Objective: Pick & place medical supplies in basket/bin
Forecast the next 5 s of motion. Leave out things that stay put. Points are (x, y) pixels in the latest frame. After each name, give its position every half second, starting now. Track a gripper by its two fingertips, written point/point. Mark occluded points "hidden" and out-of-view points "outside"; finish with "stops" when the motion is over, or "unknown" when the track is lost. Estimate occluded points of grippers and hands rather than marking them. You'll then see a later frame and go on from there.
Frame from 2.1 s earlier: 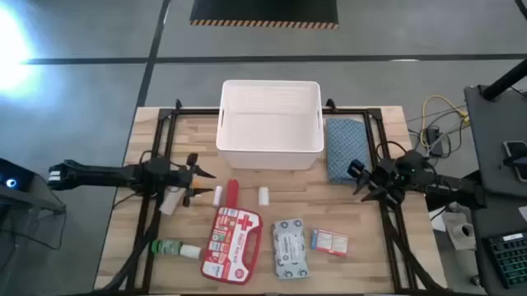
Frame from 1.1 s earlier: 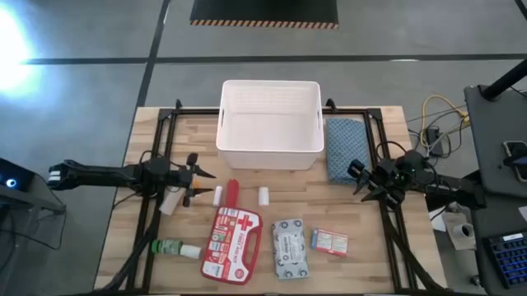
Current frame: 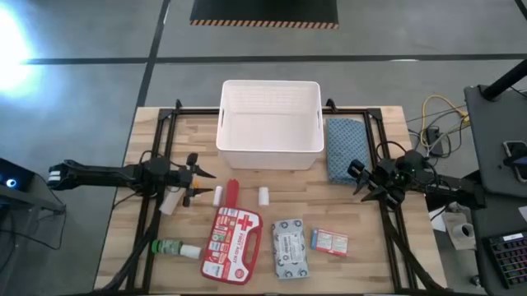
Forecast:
robot's left gripper: (216, 180)/(214, 190) (216, 180)/(214, 190) (216, 176)/(215, 184) (211, 166)/(206, 169) (210, 161)/(204, 161) (218, 161)/(212, 163) (243, 181)/(241, 182) (210, 188)/(216, 195) (187, 194)/(198, 197) (186, 194)/(199, 193) (184, 193)/(197, 192)
robot's right gripper: (360, 199)/(354, 194) (360, 199)/(354, 194) (347, 167)/(344, 162) (347, 164)/(344, 160) (364, 151)/(358, 149) (363, 152)/(357, 150) (350, 156)/(345, 156) (329, 186)/(330, 186) (334, 186)/(342, 182) stops

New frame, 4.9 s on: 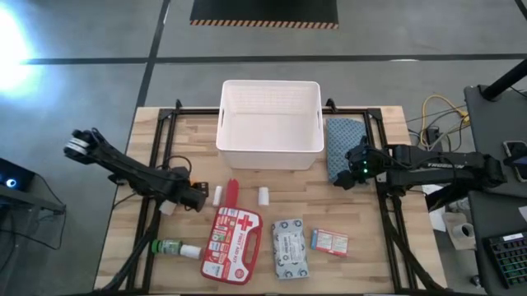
orange pill bottle: (194, 189) hidden hidden hidden (191, 193) (190, 194) (189, 193) (202, 186) (236, 119) (245, 109) (247, 113)
robot's left gripper: (184, 193)/(197, 192) (189, 196)/(202, 195) (188, 188)/(200, 187) (190, 178)/(202, 178) (189, 182)/(201, 184) (186, 188)/(197, 193) (190, 188)/(198, 192) (202, 181)/(210, 185) (236, 106)/(244, 112) (256, 101)/(262, 108) (248, 97)/(256, 105)

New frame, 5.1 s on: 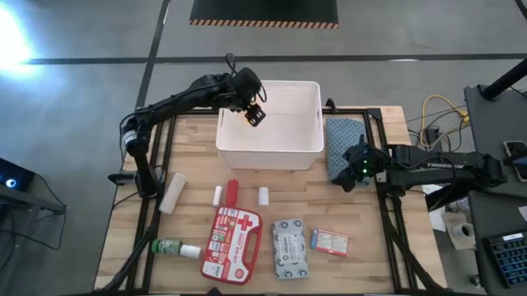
orange pill bottle: (247, 113) (245, 129) (243, 145) (241, 142) (239, 140) stops
beige bandage roll: (173, 193) (173, 193) (173, 193) (173, 193) (173, 193) (173, 196) (177, 198) (200, 174) (243, 119) (258, 100) (272, 140)
robot's left gripper: (245, 97)/(254, 106) (211, 136)/(223, 146) (211, 197)/(224, 201) (177, 182)/(191, 188) (174, 180)/(186, 187) (172, 179)/(183, 187) (187, 185)/(197, 193) (200, 178)/(204, 181) (252, 110)/(255, 113) (257, 88)/(267, 96) (221, 133)/(235, 145)

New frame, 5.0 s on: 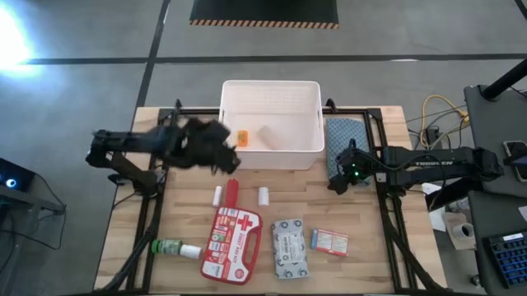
beige bandage roll: (272, 140) (292, 127) stops
red bandage roll: (231, 194) (231, 194) hidden hidden hidden hidden (239, 137) (258, 104) (272, 150) (280, 154) (280, 154)
robot's left gripper: (221, 133)/(235, 145) (220, 177)/(233, 184) (234, 189)/(246, 193) (232, 186)/(244, 191) (225, 191)/(237, 197) (223, 189)/(225, 190) (237, 130)/(239, 132) (250, 99)/(255, 103) (217, 130)/(231, 141) (201, 186)/(217, 190) (207, 195)/(221, 195)
robot's right gripper: (328, 189)/(337, 182) (336, 196)/(346, 190) (343, 196)/(354, 190) (336, 193)/(347, 188) (335, 192)/(346, 187) (334, 190)/(345, 184) stops

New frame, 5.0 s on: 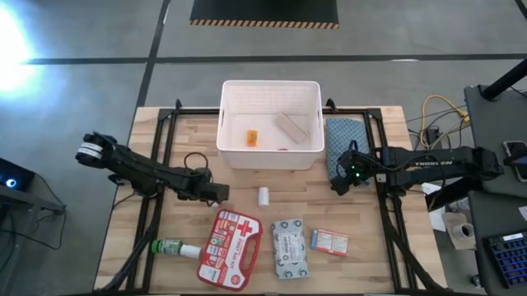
small white gauze roll: hidden hidden hidden hidden (261, 127) (274, 127) stops
white pill bottle: (263, 196) (263, 196) (263, 196) (263, 196) (263, 196) (263, 196) (263, 196) (263, 197) hidden (258, 118) (238, 124)
robot's left gripper: (207, 195)/(221, 195) (197, 193)/(204, 193) (221, 175)/(223, 175) (249, 96)/(255, 100) (226, 113)/(240, 126) (202, 155)/(209, 168) (179, 144)/(182, 156) (175, 142)/(179, 155) (177, 142)/(181, 155) (182, 159)/(188, 170) (175, 206)/(171, 220)
robot's right gripper: (331, 190)/(341, 183) (331, 188)/(342, 182) (332, 188)/(342, 183) (332, 191)/(342, 184) (308, 184)/(316, 178) (270, 197)/(284, 197) (257, 198)/(273, 197) (259, 201)/(266, 201) (261, 145)/(269, 144) (274, 118)/(291, 112) (268, 168)/(279, 147)

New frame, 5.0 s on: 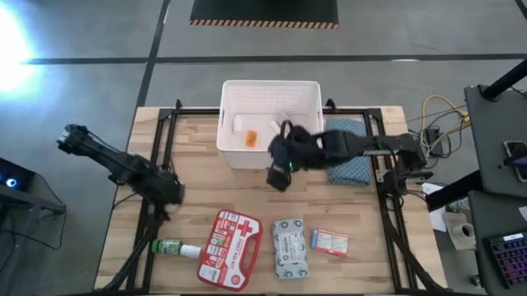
green bottle: (167, 247) (167, 247) (167, 247) (175, 225) (183, 203) (196, 127) (247, 110) (264, 134) stops
robot's left gripper: (175, 206)/(171, 220) (166, 226)/(162, 242) (166, 239)/(164, 255) (174, 238)/(173, 250) (187, 200)/(189, 210) (215, 120)/(218, 129) (250, 104)/(254, 111) (223, 112)/(227, 127) (184, 198)/(180, 212) (170, 237)/(162, 252) (190, 244)/(177, 259)
robot's right gripper: (268, 168)/(279, 147) (273, 189)/(286, 171) (273, 188)/(287, 171) (273, 188)/(287, 171) (278, 187)/(291, 169) (304, 193)/(314, 174) (307, 208)/(322, 192) (305, 202)/(320, 187) (300, 201)/(311, 182) stops

